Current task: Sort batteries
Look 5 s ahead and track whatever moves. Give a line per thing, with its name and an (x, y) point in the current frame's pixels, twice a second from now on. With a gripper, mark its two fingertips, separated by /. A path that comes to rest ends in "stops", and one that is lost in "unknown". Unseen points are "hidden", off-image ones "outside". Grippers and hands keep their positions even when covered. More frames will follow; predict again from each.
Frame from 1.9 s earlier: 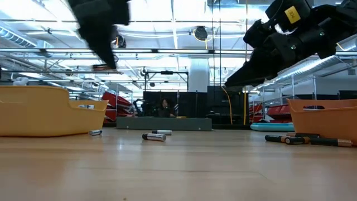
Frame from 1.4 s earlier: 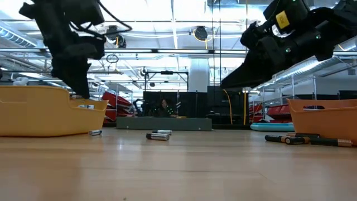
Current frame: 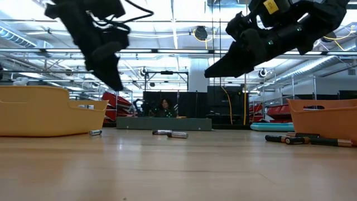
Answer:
silver and black battery: (177, 135) (183, 134) (188, 134) (190, 133) stops
silver and black battery: (162, 132) (162, 132) (163, 132) (166, 127) (164, 114) hidden hidden hidden hidden hidden hidden
robot's left gripper: (118, 90)/(122, 90) (155, 111)/(158, 112) (160, 133)/(161, 135) (162, 142)/(163, 142) (153, 109)/(153, 108) (68, 91)/(68, 90) (46, 111)/(46, 111) (84, 101)/(83, 102) (151, 69)/(153, 70) (161, 54)/(163, 53) (163, 44)/(164, 42)
robot's right gripper: (205, 72)/(205, 74) (204, 80)/(203, 82) (203, 85)/(202, 88) (201, 84)/(200, 87) (205, 92)/(204, 94) (207, 105)/(206, 106) (205, 101)/(204, 103) (212, 110)/(212, 110) (239, 101)/(238, 103) (275, 114)/(267, 114) (291, 118)/(288, 118)

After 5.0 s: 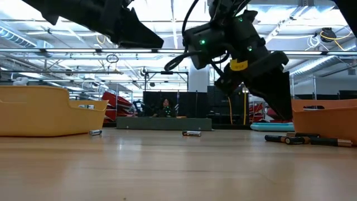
robot's left gripper: (163, 44)/(164, 42) (163, 44)/(164, 41) (162, 45)/(163, 43) (162, 46)/(162, 45) (162, 44)/(162, 42) (158, 53)/(158, 52) (156, 58)/(156, 56) (156, 57)/(155, 54) (154, 58)/(153, 55) (153, 58)/(151, 56) (152, 60)/(150, 58)
robot's right gripper: (291, 118)/(288, 118) (310, 127)/(304, 128) (300, 134)/(297, 133) (301, 141)/(296, 139) (292, 138)/(291, 138) (284, 79)/(284, 80) outside (305, 74)/(306, 77) (290, 121)/(286, 118) (278, 136)/(278, 134) (280, 149)/(280, 148)

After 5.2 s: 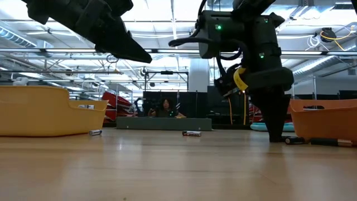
black and copper battery: (282, 139) (281, 80) hidden hidden hidden hidden hidden hidden hidden hidden hidden
black and copper battery: (297, 141) (297, 141) (297, 141) (297, 141) (297, 141) (298, 129) (299, 109) (300, 89) hidden hidden hidden
black and copper battery: (331, 142) (331, 142) (331, 142) (331, 142) (331, 142) (334, 143) (340, 145) (346, 147) stops
robot's left gripper: (152, 60)/(151, 58) (152, 60)/(151, 58) (169, 56)/(169, 53) (170, 59)/(169, 56) (169, 59)/(168, 57) (169, 60)/(168, 57) (168, 62)/(167, 59) (167, 63)/(166, 61) (167, 62)/(165, 59) stops
robot's right gripper: (279, 150)/(279, 150) (275, 83)/(275, 83) (340, 101)/(341, 101) (297, 91)/(296, 92) (298, 126)/(292, 123) (309, 145)/(299, 140) (300, 144)/(299, 144) (299, 91)/(299, 91) (351, 95)/(350, 94) (355, 93)/(350, 92) (298, 109)/(295, 110)

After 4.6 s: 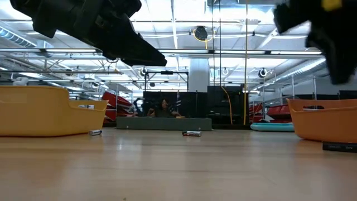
silver and black battery: (192, 133) (192, 133) (192, 133) (192, 133) (192, 133) (192, 133) (192, 133) (192, 133) (192, 133) (193, 131) (195, 127)
black and copper battery: (346, 147) (346, 147) (346, 147) (346, 147) (308, 128) (332, 95) hidden hidden hidden hidden hidden
robot's left gripper: (167, 62)/(165, 58) (165, 64)/(162, 59) (162, 67)/(159, 63) (162, 66)/(158, 62) (162, 66)/(158, 61) (162, 65)/(159, 60) (159, 74)/(156, 71) (183, 108)/(181, 111) (194, 126)/(190, 130) (190, 142)/(189, 143) (170, 109)/(170, 109)
robot's right gripper: (340, 84)/(336, 84) (300, 116)/(297, 117) (332, 135)/(326, 133) (344, 158)/(340, 155) (301, 135)/(301, 135) (320, 84)/(320, 84) (356, 103)/(355, 100) (295, 83)/(296, 81) (288, 78)/(288, 76) (274, 72)/(276, 72) (253, 65)/(257, 68)

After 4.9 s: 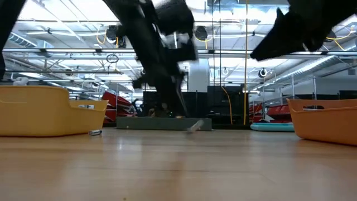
robot's left gripper: (184, 118)/(184, 118) (155, 76)/(155, 75) (188, 74)/(189, 73) (201, 76)/(201, 76) (209, 53)/(211, 51) (208, 50)/(211, 48) (208, 70)/(211, 70) stops
robot's right gripper: (252, 59)/(256, 60) (251, 93)/(255, 95) (281, 82)/(285, 80) (312, 80)/(316, 80) (323, 88)/(320, 88) (326, 100)/(314, 100) outside/(341, 118) outside/(344, 119) (352, 117)/(340, 120) (332, 116)/(320, 119) (334, 114)/(329, 114)

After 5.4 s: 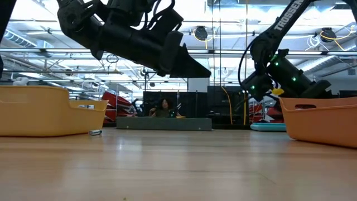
robot's left gripper: (208, 74)/(211, 73) (208, 74)/(211, 74) (206, 78)/(208, 80) (190, 82)/(189, 84) (193, 72)/(192, 74) (193, 72)/(192, 74) (193, 72)/(192, 75) (192, 73)/(192, 76) (190, 80)/(190, 82) (191, 79)/(190, 81) (188, 84)/(188, 87)
robot's right gripper: (344, 120)/(338, 120) (347, 122)/(344, 122) (312, 126)/(315, 125) (343, 132)/(348, 128) (349, 128)/(353, 125) outside outside (343, 133)/(343, 133) (315, 119)/(315, 119) (264, 110)/(267, 110) (243, 100)/(250, 101)

